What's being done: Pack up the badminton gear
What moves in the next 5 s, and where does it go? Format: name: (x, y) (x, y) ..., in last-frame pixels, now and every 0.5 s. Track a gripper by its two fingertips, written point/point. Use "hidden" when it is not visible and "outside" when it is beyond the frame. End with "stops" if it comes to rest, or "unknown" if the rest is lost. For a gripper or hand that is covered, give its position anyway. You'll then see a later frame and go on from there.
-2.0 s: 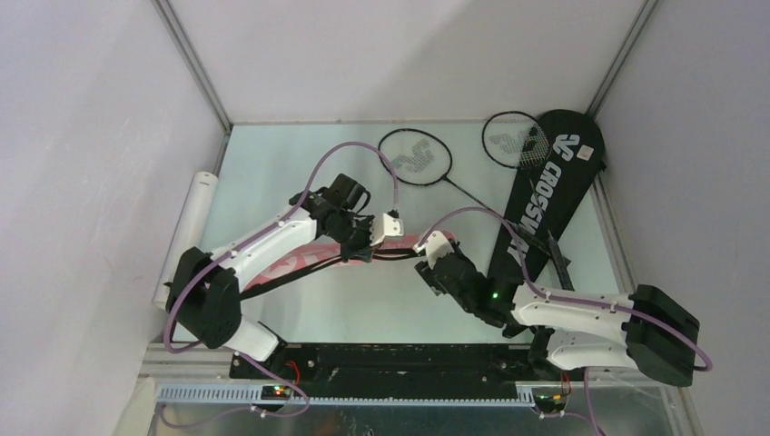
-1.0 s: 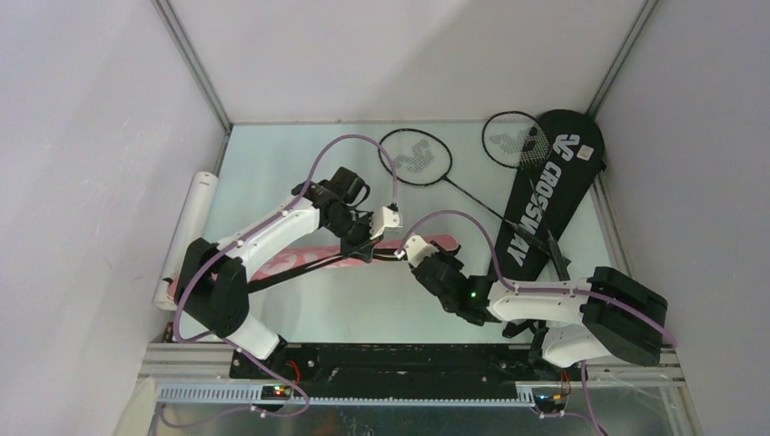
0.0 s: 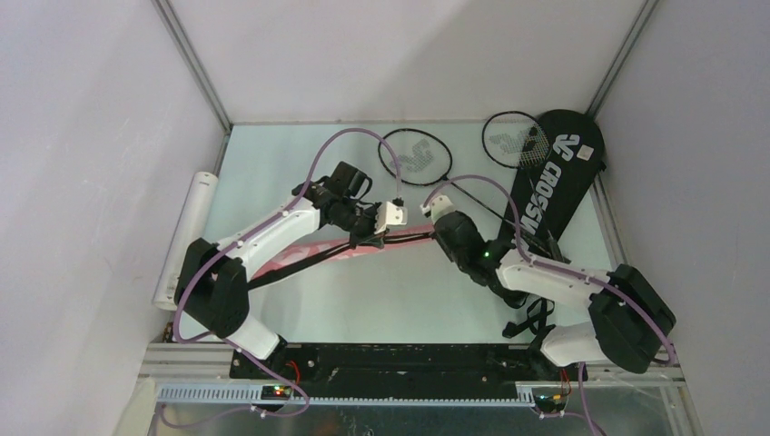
robot's left gripper: (381, 246)/(381, 246) (362, 260)/(362, 260) (365, 259)/(365, 259) (368, 260)/(368, 260) (370, 259)/(370, 259) (368, 261)/(368, 261) (368, 258)/(368, 258) (359, 255)/(359, 255) (361, 248)/(361, 248) (357, 257)/(357, 257) (357, 257)/(357, 257)
robot's right gripper: (457, 237)/(457, 237) (522, 249)/(522, 249) (446, 255)/(469, 254) (427, 258)/(442, 262) (424, 251)/(432, 253) (426, 251)/(429, 251) (438, 252)/(438, 252) (475, 250)/(476, 250) (429, 268)/(438, 247) (425, 260)/(433, 239) (421, 266)/(428, 245)

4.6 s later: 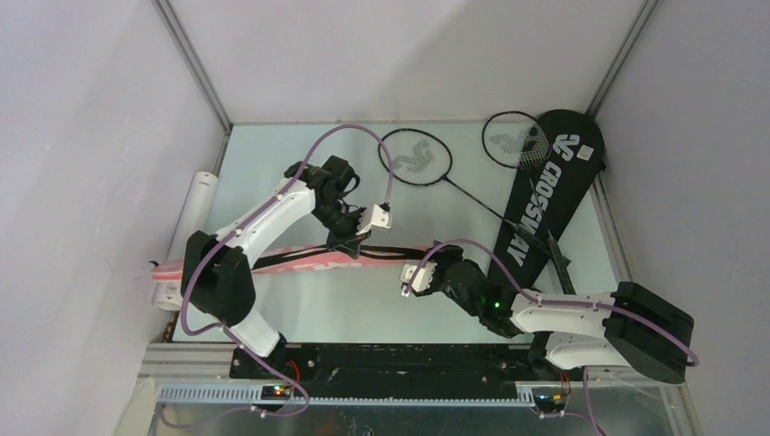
pink racket bag: (294, 259) (294, 258) (295, 257) (296, 256) (301, 254) (300, 253) (296, 245) (274, 254) (288, 252) (293, 252) (297, 252)
robot's left gripper: (357, 257)/(357, 257) (357, 257)/(357, 257) (358, 257)/(358, 257) (364, 250)/(364, 250) (369, 245)/(369, 245) (368, 251)/(368, 251) (369, 248)/(369, 248) (336, 266)/(336, 266) (356, 252)/(356, 252) (361, 249)/(361, 249) (363, 249)/(363, 249)
robot's right gripper: (426, 264)/(433, 242) (422, 265)/(428, 244) (431, 256)/(431, 256) (440, 252)/(440, 252) (447, 244)/(447, 244) (446, 249)/(446, 249) (467, 238)/(467, 238) (528, 236)/(529, 235) (442, 264)/(462, 249) (417, 269)/(432, 249) (417, 256)/(429, 243)

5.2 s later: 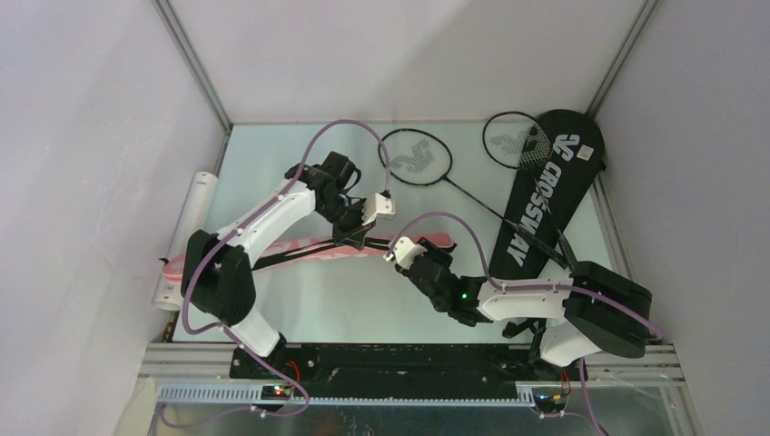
robot's right gripper: (418, 256)/(429, 244) (430, 254)/(437, 247) (427, 250)/(432, 245) (437, 244)/(437, 244) (508, 245)/(508, 245) (479, 233)/(502, 226) (441, 265)/(461, 266) (422, 247)/(433, 249) (424, 243)/(430, 242) (428, 245)/(430, 244) (430, 253)/(436, 251)

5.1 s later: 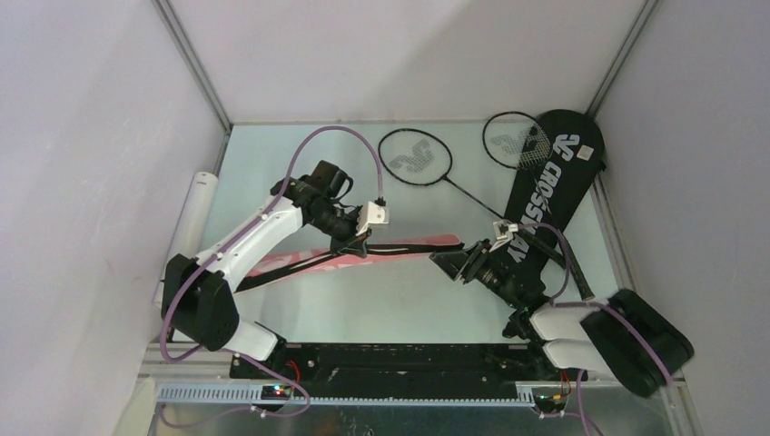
pink racket bag: (306, 261) (305, 262) (304, 263) (303, 263) (303, 265) (303, 267) (302, 270) (300, 271) (295, 263) (295, 255) (326, 240)
robot's left gripper: (367, 256)/(367, 256) (368, 257)/(368, 257) (367, 258)/(367, 258) (368, 261)/(368, 261) (368, 261)/(368, 261) (368, 261)/(368, 261) (367, 262)/(367, 262) (368, 260)/(368, 260) (360, 265)/(360, 265) (356, 269)/(356, 269) (379, 247)/(367, 264)
robot's right gripper: (431, 253)/(438, 251) (427, 262)/(437, 260) (425, 260)/(439, 257) (425, 253)/(436, 251) (423, 246)/(435, 244) (429, 244)/(441, 242) (430, 238)/(438, 237) (436, 239)/(436, 239) (457, 240)/(457, 240) (403, 286)/(416, 252) (396, 273)/(396, 272)

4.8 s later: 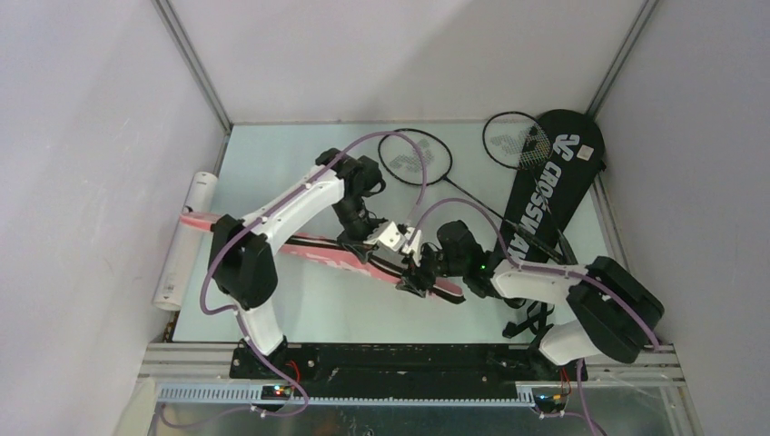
pink racket bag: (315, 248) (349, 221) (373, 209) (363, 189) (354, 170) (306, 143) (245, 108) (298, 107) (312, 118) (302, 125) (249, 145)
robot's left gripper: (366, 263)/(365, 264) (358, 156)/(387, 183) (331, 255)/(352, 246) (346, 236)/(350, 227) (364, 227)/(365, 228) (371, 219)/(370, 221) (345, 213)/(346, 214) (350, 200)/(352, 201) (362, 224)/(364, 225) (364, 234)/(365, 235) (370, 261)/(370, 263)
robot's right gripper: (396, 285)/(402, 262) (406, 270)/(406, 269) (414, 273)/(414, 273) (414, 269)/(414, 269) (403, 256)/(403, 256) (389, 262)/(389, 261) (446, 268)/(457, 242) (395, 300)/(404, 269) (374, 259)/(385, 236) (385, 270)/(381, 249) (415, 280)/(415, 280)

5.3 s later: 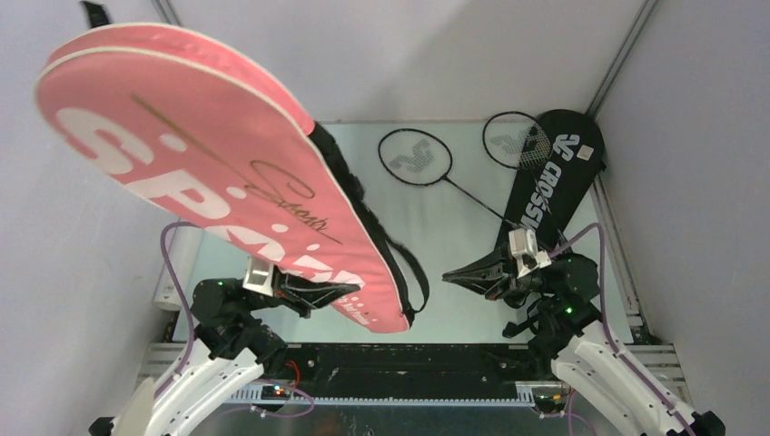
pink racket bag: (219, 157) (271, 139) (215, 135) (235, 138) (252, 140) (236, 142) (255, 153) (289, 165) (276, 165) (274, 158) (277, 151)
robot's left gripper: (360, 278)/(360, 281) (368, 261)/(369, 264) (355, 251)/(356, 254) (360, 247)/(361, 249) (348, 246)/(349, 248) (359, 255)/(359, 257) (364, 264)/(364, 267) (375, 282)/(375, 285) (371, 287)/(370, 290) (368, 272)/(368, 275) (371, 277)/(371, 280)
robot's right gripper: (441, 274)/(441, 274) (427, 302)/(429, 268) (417, 306)/(421, 270) (411, 267)/(411, 267) (450, 245)/(450, 245) (424, 253)/(438, 243) (440, 286)/(454, 254) (420, 329)/(416, 293) (401, 321)/(400, 315) (407, 309)/(407, 306) (406, 328)/(404, 306)

